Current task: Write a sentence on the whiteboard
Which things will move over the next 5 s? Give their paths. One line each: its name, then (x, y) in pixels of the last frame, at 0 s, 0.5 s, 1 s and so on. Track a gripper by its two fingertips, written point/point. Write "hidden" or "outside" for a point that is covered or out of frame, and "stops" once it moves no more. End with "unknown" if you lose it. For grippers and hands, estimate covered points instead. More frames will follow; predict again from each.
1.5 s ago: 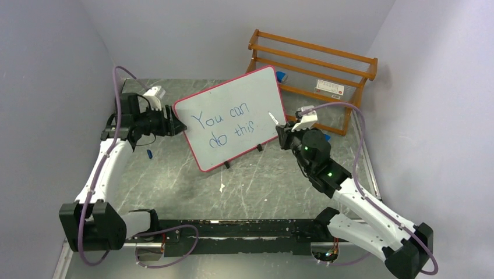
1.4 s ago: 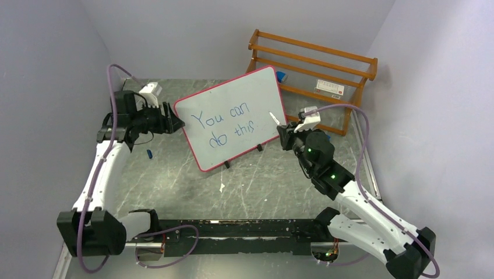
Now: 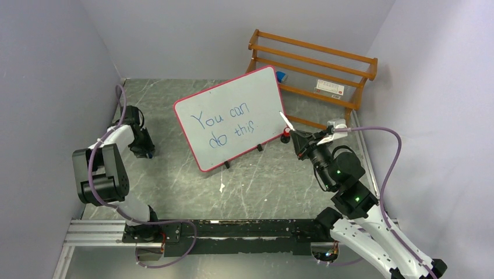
white marker pen: (291, 127) (287, 128) (282, 128) (275, 130) (253, 134) (240, 134) stops
blue marker cap: (150, 154) (151, 152) (151, 149) (151, 142) (154, 115) (186, 112) (209, 114) (215, 114) stops
robot's left gripper: (147, 156)/(153, 154) (148, 154)/(152, 153) (150, 154)/(152, 154) (150, 141)/(151, 140) (154, 115)/(155, 114) (186, 108)/(187, 108) (213, 114)/(214, 113) stops
robot's right gripper: (292, 130)/(294, 129) (291, 130)/(293, 129) (291, 130)/(293, 129) (277, 132)/(279, 132) (257, 137)/(259, 135) (241, 140)/(243, 138) stops

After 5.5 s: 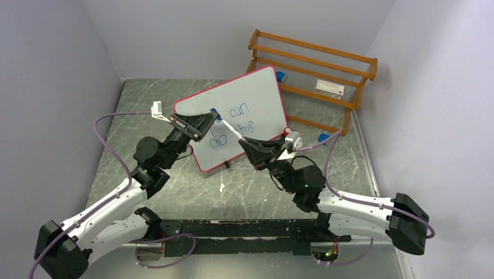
white marker pen: (238, 134) (237, 134) (235, 134) (237, 134) (239, 133) (243, 130) (248, 127) (257, 130) (265, 145) (265, 179) (268, 184)
blue marker cap: (216, 114) (216, 114) (216, 114) (220, 116) (225, 116) (228, 112) (233, 108) (242, 113) (252, 133) (251, 173) (257, 175)
robot's left gripper: (217, 113)/(217, 113) (218, 113)/(218, 113) (218, 113)/(218, 113) (219, 113)/(219, 112) (226, 116)/(226, 116) (231, 113)/(231, 113) (241, 120)/(241, 120) (237, 131)/(238, 131) (198, 105)/(214, 106) (160, 115)/(183, 112) (144, 141)/(169, 140)
robot's right gripper: (241, 139)/(242, 137) (240, 139)/(241, 138) (240, 139)/(241, 137) (240, 137)/(241, 136) (240, 136)/(242, 135) (243, 131)/(245, 130) (248, 127)/(249, 126) (261, 124)/(262, 123) (265, 145)/(266, 145) (264, 180)/(265, 179) (267, 185)/(270, 185)

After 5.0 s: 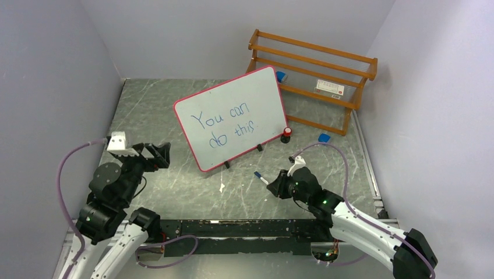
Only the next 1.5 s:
robot's left gripper: (144, 142)/(168, 142) (141, 145)/(166, 145) (125, 145)/(150, 142) (120, 151)/(144, 144)
robot's right gripper: (268, 186)/(271, 185) (274, 164)/(291, 166) (315, 141)/(339, 147) (322, 143)/(347, 149)

